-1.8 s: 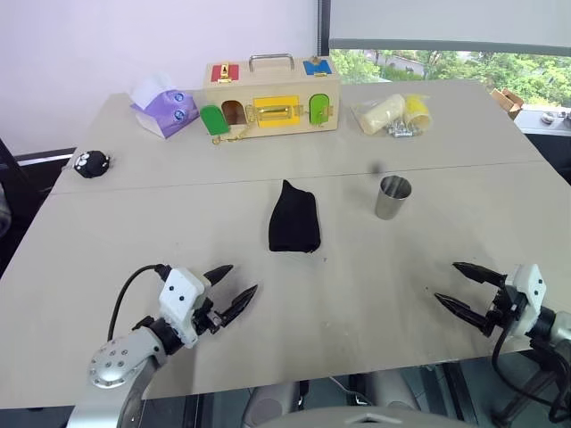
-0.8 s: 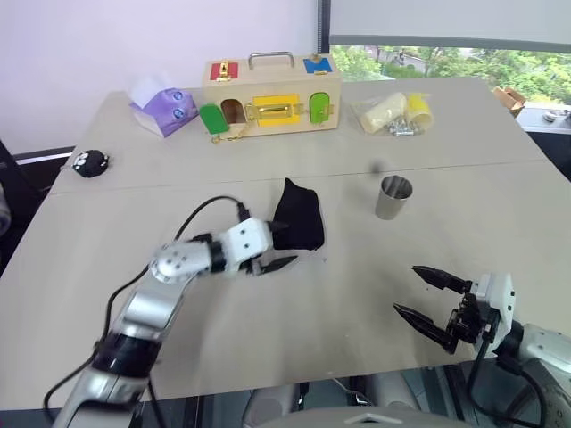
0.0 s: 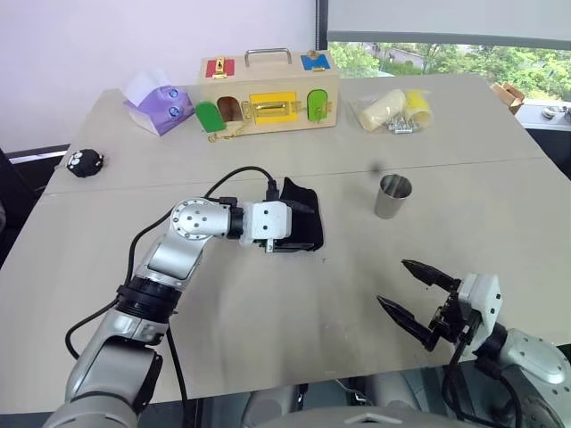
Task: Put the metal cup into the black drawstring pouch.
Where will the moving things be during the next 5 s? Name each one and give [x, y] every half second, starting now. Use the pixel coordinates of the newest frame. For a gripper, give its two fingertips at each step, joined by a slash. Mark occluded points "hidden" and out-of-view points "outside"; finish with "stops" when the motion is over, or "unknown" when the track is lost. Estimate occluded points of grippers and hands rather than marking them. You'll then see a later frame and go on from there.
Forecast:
black drawstring pouch: [298, 218] [299, 217] [300, 213] [299, 197] [291, 174] [285, 164] [284, 164] [286, 164] [289, 163] [292, 164] [286, 142]
metal cup: [392, 196] [392, 196] [392, 196] [392, 196] [392, 196] [396, 201] [383, 196] [355, 182] [327, 169] [326, 172] [313, 165]
left gripper: [314, 211]/[314, 245] [313, 215]/[313, 245] [313, 221]/[315, 237] [316, 202]/[318, 210] [310, 167]/[311, 173] [304, 150]/[305, 155] [304, 149]/[305, 153] [309, 148]/[310, 152] [313, 148]/[314, 152] [314, 152]/[315, 156] [310, 152]/[311, 155]
right gripper: [401, 260]/[377, 296] [401, 259]/[377, 294] [403, 259]/[378, 293] [408, 239]/[380, 272] [397, 202]/[375, 237] [396, 190]/[380, 219] [381, 186]/[367, 209] [351, 175]/[337, 196] [320, 164]/[307, 184] [325, 162]/[318, 172] [314, 162]/[307, 171]

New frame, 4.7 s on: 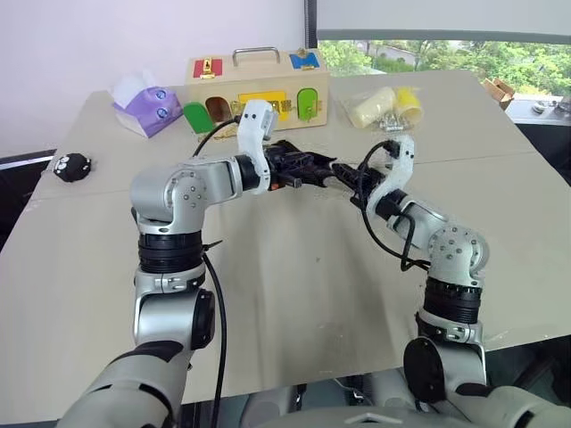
black drawstring pouch: [293, 165] [282, 128] [286, 162] [286, 169] [286, 174] [288, 181] [287, 183] [287, 173] [287, 174] [291, 176] [299, 183]
metal cup: [331, 176] [301, 159] [313, 171] [312, 177] [310, 183] [306, 190] [309, 191] [312, 193] [313, 193] [316, 197] [320, 204]
left gripper: [313, 155]/[314, 159] [309, 150]/[310, 153] [300, 154]/[301, 157] [306, 156]/[307, 160] [311, 160]/[312, 163] [312, 164]/[313, 168] [313, 165]/[314, 169] [311, 161]/[312, 165] [310, 160]/[311, 164] [314, 161]/[314, 164] [320, 162]/[320, 166]
right gripper: [334, 163]/[330, 166] [301, 161]/[291, 175] [307, 165]/[295, 180] [304, 172]/[293, 186] [305, 178]/[298, 188] [306, 178]/[293, 206] [317, 172]/[296, 218] [332, 176]/[310, 210] [342, 180]/[316, 211] [338, 186]/[318, 212] [327, 187]/[320, 199]

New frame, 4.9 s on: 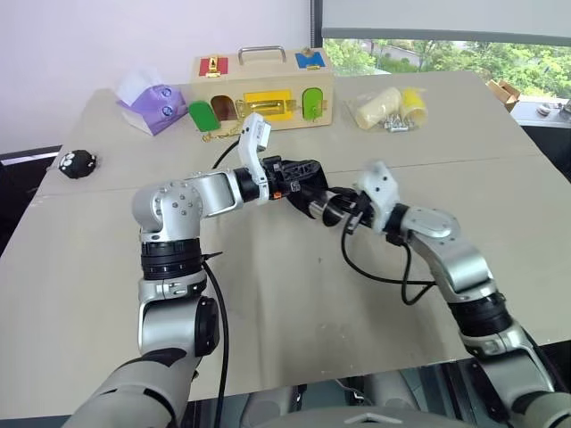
black drawstring pouch: [300, 185] [294, 171] [295, 174] [297, 177] [303, 178] [312, 181] [321, 183] [323, 183] [321, 183] [319, 183] [331, 185]
metal cup: [322, 205] [313, 198] [316, 196] [319, 195] [320, 194] [322, 192] [323, 191] [322, 190] [319, 189] [317, 189] hidden
right gripper: [328, 189]/[321, 201] [319, 181]/[314, 193] [329, 180]/[318, 194] [339, 179]/[321, 194] [335, 180]/[320, 194] [332, 177]/[319, 189] [329, 174]/[318, 185] [334, 179]/[326, 192] [339, 189]/[334, 199] [345, 200]/[343, 206] [342, 116]/[337, 122]

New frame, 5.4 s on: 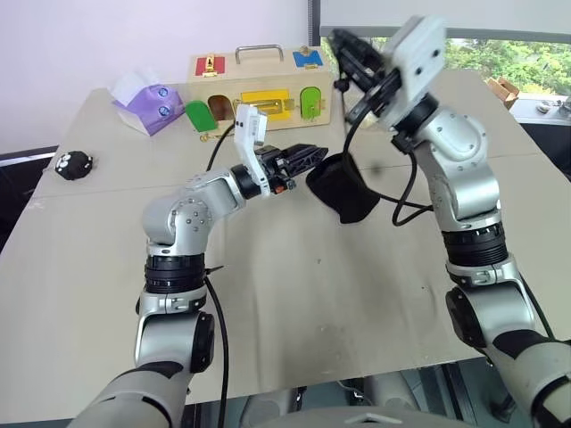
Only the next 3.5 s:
black drawstring pouch: [343, 186] [327, 191] [324, 202] [327, 193] [324, 195] [312, 182] [336, 184] [349, 235]
left gripper: [318, 146]/[328, 150] [323, 129]/[334, 139] [322, 118]/[334, 130] [322, 113]/[331, 124] [322, 105]/[329, 111] [322, 138]/[328, 144] [322, 159]/[335, 171] [276, 220]/[290, 236]
right gripper: [335, 31]/[329, 37] [320, 60]/[316, 66] [330, 70]/[326, 78] [321, 71]/[316, 78] [313, 73]/[309, 80] [360, 15]/[356, 16] [361, 0]/[355, 0] [360, 118]/[348, 133]

